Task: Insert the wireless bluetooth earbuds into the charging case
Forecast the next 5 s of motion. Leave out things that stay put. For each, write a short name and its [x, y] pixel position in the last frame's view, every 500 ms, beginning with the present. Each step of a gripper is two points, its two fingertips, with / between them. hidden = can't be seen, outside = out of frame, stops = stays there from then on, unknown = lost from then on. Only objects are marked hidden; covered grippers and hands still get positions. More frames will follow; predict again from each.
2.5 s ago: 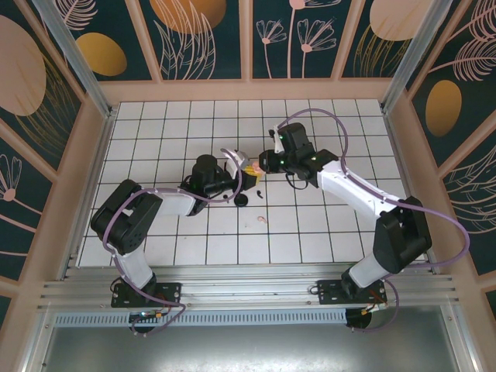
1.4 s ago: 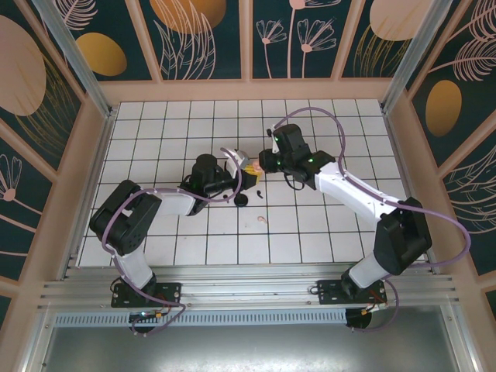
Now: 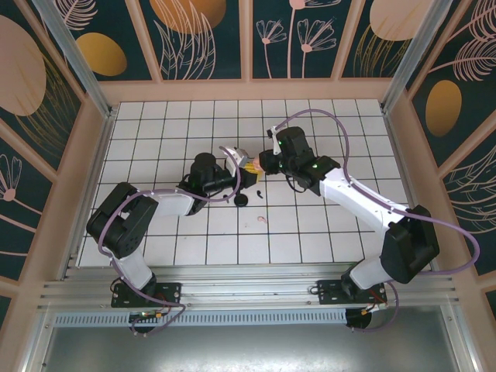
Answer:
robot's right gripper: [263, 157]/[268, 156] [263, 157]/[268, 156] [261, 158]/[268, 157] [260, 155]/[271, 154] [270, 144]/[276, 144] [270, 157]/[275, 158] [267, 156]/[275, 157] [266, 157]/[273, 158] [267, 159]/[274, 160] [265, 156]/[271, 156] [263, 160]/[271, 160]

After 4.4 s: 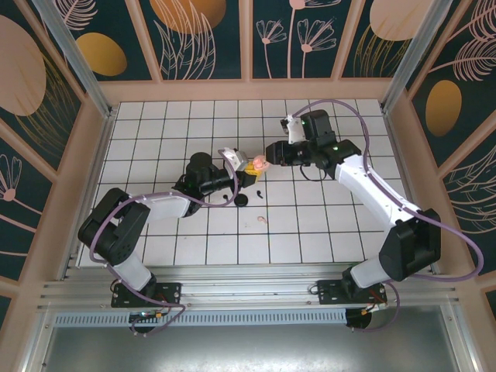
robot's right gripper: [266, 155]/[272, 155] [263, 159]/[270, 159] [264, 161]/[270, 160] [264, 163]/[269, 164] [263, 164]/[270, 166] [268, 155]/[275, 157] [269, 159]/[274, 160] [267, 164]/[272, 165] stops

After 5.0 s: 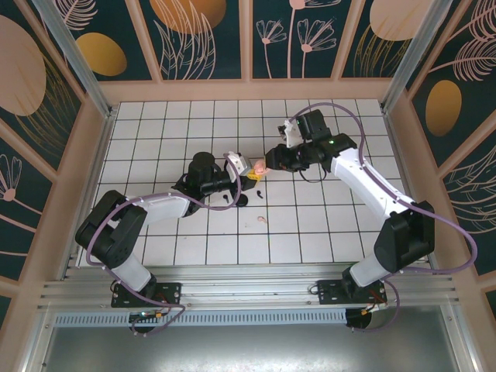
pink charging case: [261, 167] [261, 168] [261, 169] [262, 170] [262, 167] [262, 165] [257, 168] [246, 180] [231, 186] [221, 186] [220, 185]
pink earbud: [261, 166] [261, 166] [261, 168] [262, 168] [262, 167] [262, 165] [257, 169] [246, 180] [231, 186] [221, 186] [220, 185]
robot's left gripper: [259, 173]/[260, 176] [259, 173]/[260, 176] [259, 174]/[260, 177] [258, 174]/[260, 178] [258, 170]/[260, 174] [258, 169]/[260, 172] [258, 168]/[260, 171] [246, 184]/[249, 186] [226, 194]/[229, 196] [220, 191]/[223, 193] [220, 191]/[223, 193]
robot's right gripper: [266, 164]/[272, 165] [265, 160]/[270, 161] [266, 167]/[271, 167] [267, 167]/[271, 169] [266, 165]/[270, 167] [265, 164]/[269, 166] [267, 160]/[274, 162] [274, 179]/[282, 179] [263, 206]/[270, 203] [258, 217]/[265, 213] [258, 220]/[264, 216]

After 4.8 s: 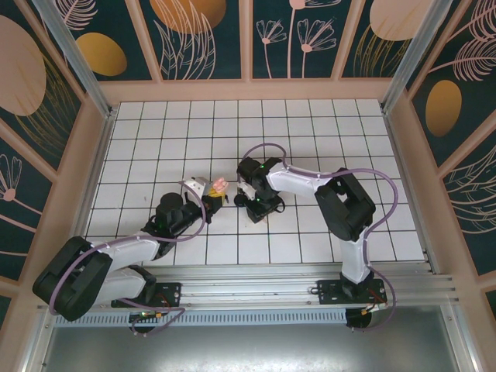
pink charging case: [220, 185] [220, 186] [220, 186] [231, 182] [242, 176] [251, 169] [255, 167] [256, 169] [257, 172] [258, 176] [259, 179]
pink earbud: [220, 185] [220, 186] [220, 186] [230, 182] [240, 176] [250, 168] hidden hidden hidden hidden [258, 177]
pink earbud: [262, 219] hidden hidden hidden hidden hidden hidden hidden hidden hidden [258, 181]
robot's left gripper: [220, 192]/[223, 193] [220, 192]/[222, 194] [219, 193]/[222, 195] [228, 191]/[230, 193] [247, 180]/[249, 182] [255, 175]/[257, 177] [256, 174]/[258, 177] [257, 175]/[259, 178] [258, 176]/[260, 178] [258, 177]/[260, 180] [258, 182]/[259, 185]
robot's right gripper: [257, 220]/[264, 215] [257, 222]/[264, 217] [260, 221]/[264, 217] [264, 194]/[268, 192] [262, 159]/[266, 158] [255, 160]/[258, 158] [252, 166]/[255, 163] [254, 168]/[257, 165] [254, 172]/[259, 167] [256, 166]/[263, 160] [258, 166]/[266, 160]

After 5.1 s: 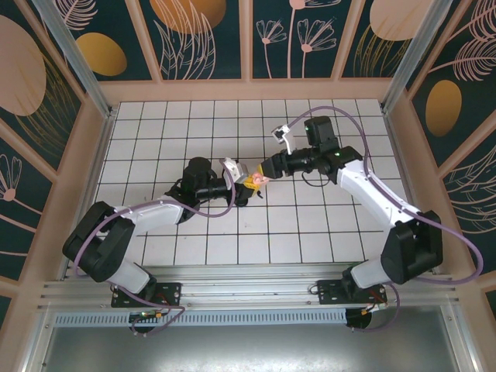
pink charging case: [260, 180] [261, 178] [263, 177] [277, 172] [292, 167] [303, 164] [300, 165] [298, 167] stops
robot's left gripper: [257, 182]/[259, 186] [258, 180]/[259, 184] [260, 179]/[261, 182] [277, 163]/[278, 165] [294, 157]/[296, 157] [300, 168]/[302, 168] [298, 173]/[301, 172] [296, 174]/[299, 172] [288, 171]/[297, 169] [267, 159]/[278, 158] [240, 183]/[253, 183]
robot's right gripper: [258, 169]/[265, 164] [258, 173]/[263, 169] [271, 171]/[274, 168] [313, 160]/[320, 164] [321, 169]/[328, 174] [322, 170]/[329, 175] [322, 170]/[329, 175] [322, 171]/[329, 176] [322, 170]/[329, 175] [321, 168]/[329, 173] [314, 170]/[322, 175]

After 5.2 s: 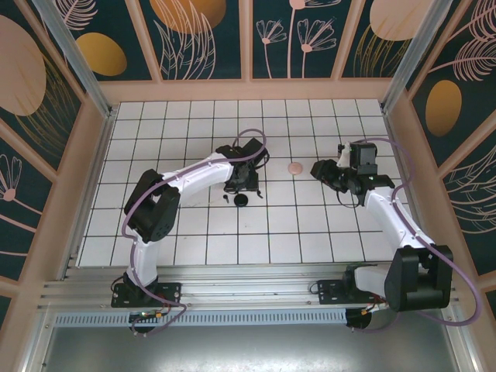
black charging case: [241, 200] [241, 200] [241, 200] [241, 200] [241, 200] hidden hidden [265, 181] stops
robot's left gripper: [236, 187]/[251, 187] [234, 194]/[249, 193] [233, 199]/[248, 199] [233, 202]/[248, 202] [235, 202]/[247, 202] [242, 182]/[254, 184] [253, 173]/[262, 180] [263, 174]/[268, 185] stops
robot's right gripper: [312, 171]/[320, 175] [312, 171]/[320, 176] [312, 171]/[320, 175] [312, 170]/[320, 175] [312, 171]/[320, 175] [306, 170]/[312, 174] [299, 173]/[304, 176] [286, 178]/[289, 180] [274, 177]/[278, 178] [266, 178]/[271, 179] [267, 179]/[269, 179]

